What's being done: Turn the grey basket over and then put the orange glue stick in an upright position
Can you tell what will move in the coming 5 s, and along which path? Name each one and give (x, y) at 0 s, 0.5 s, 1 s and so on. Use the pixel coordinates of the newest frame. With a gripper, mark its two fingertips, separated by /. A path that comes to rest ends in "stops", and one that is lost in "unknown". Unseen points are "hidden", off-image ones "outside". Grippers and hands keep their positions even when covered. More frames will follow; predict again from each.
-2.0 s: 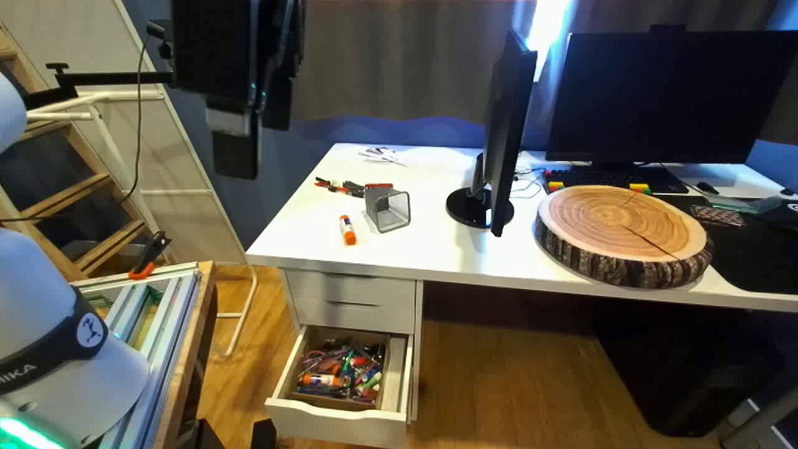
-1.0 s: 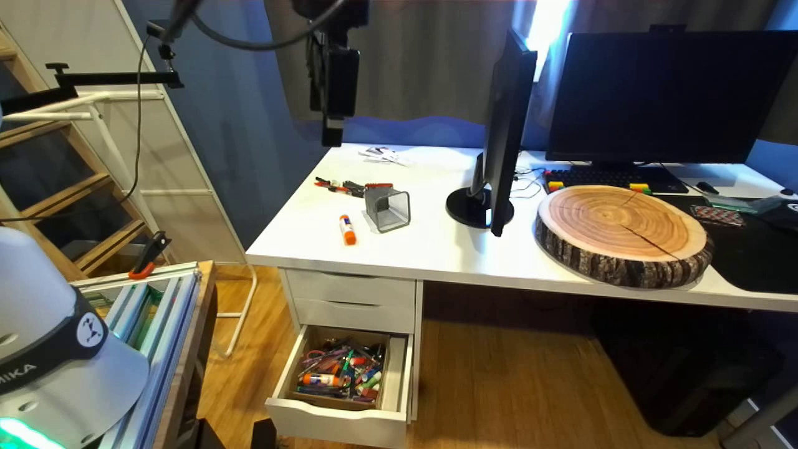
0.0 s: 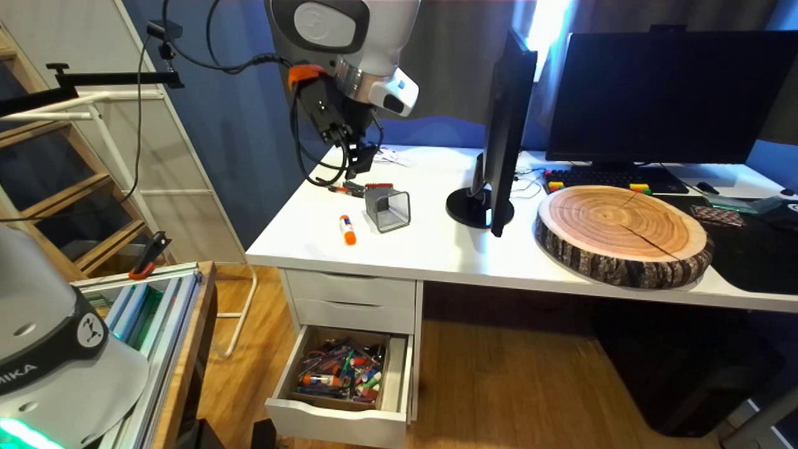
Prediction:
grey mesh basket: (387, 208) (387, 208) (387, 208) (387, 208) (387, 208) (387, 208) (384, 199) (383, 188) (393, 186) (401, 194) (400, 200)
gripper: (350, 178)/(331, 147) (364, 185)/(344, 154) (389, 197)/(370, 168) (394, 206)/(377, 176) (391, 211)/(378, 183) (384, 201)/(378, 190) (381, 186)/(380, 184) (375, 174)/(373, 172) (383, 172)/(381, 171) (388, 181)/(386, 180) (387, 187)/(384, 186)

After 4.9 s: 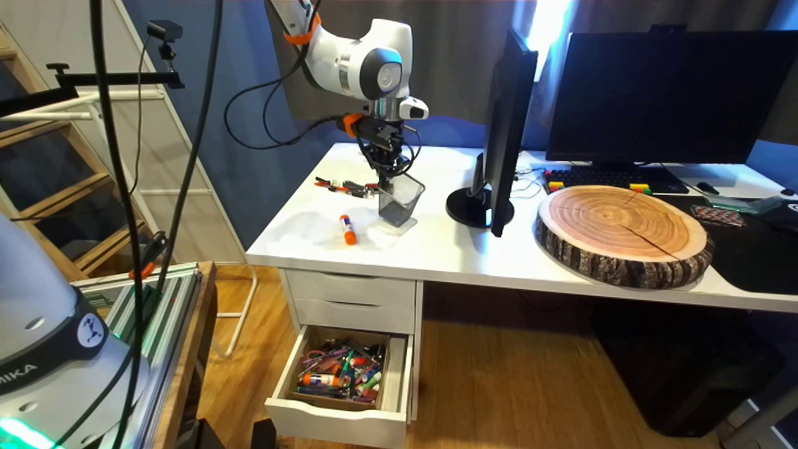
gripper: (386, 187)/(384, 186) (397, 185)/(384, 179) (394, 184)/(378, 166) (388, 184)/(375, 165) (376, 196)/(370, 174) (354, 217)/(362, 192) (335, 232)/(352, 208) (331, 230)/(355, 208) (326, 235)/(354, 216) (329, 235)/(356, 218) (335, 234)/(351, 224)

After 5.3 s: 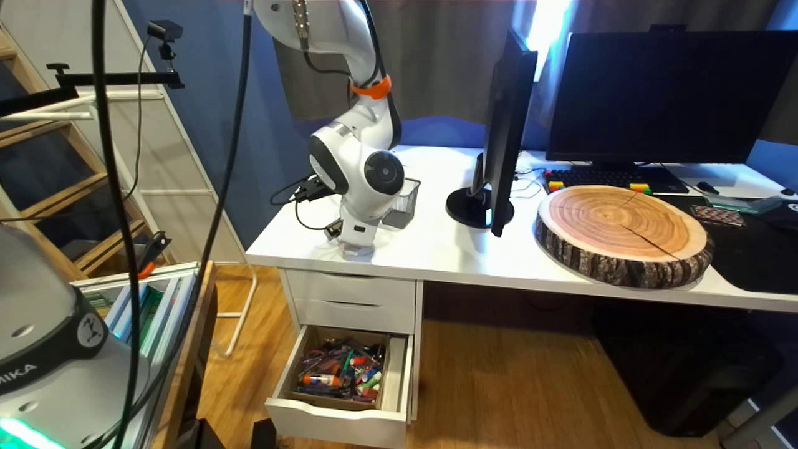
orange and white glue stick: hidden (347, 230) (348, 231) (347, 235) (359, 231) (371, 228) (378, 229) (385, 229) (394, 230) (403, 234) (409, 237)
gripper: (334, 235)/(358, 220) (340, 235)/(351, 228) (341, 237)/(349, 231) (343, 240)/(351, 233) (357, 238)/(362, 231) (368, 231)/(373, 224) (372, 228)/(378, 221) (381, 234)/(387, 227) (394, 232)/(400, 225) (400, 239)/(406, 232) (407, 241)/(414, 234)

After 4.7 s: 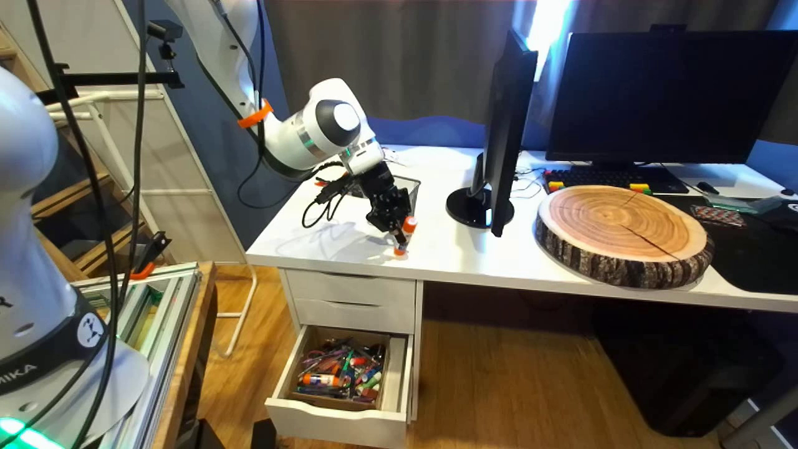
orange and white glue stick: (405, 236) (411, 237) (416, 236) (419, 236) (427, 237) stops
gripper: (403, 239)/(409, 233) (409, 241)/(415, 234) (415, 240)/(420, 233) (418, 239)/(423, 233) (425, 240)/(430, 234) (425, 246)/(434, 234) (422, 244)/(439, 225) (420, 231)/(438, 210) (414, 217)/(435, 195) (398, 186)/(417, 164) (379, 161)/(392, 140)

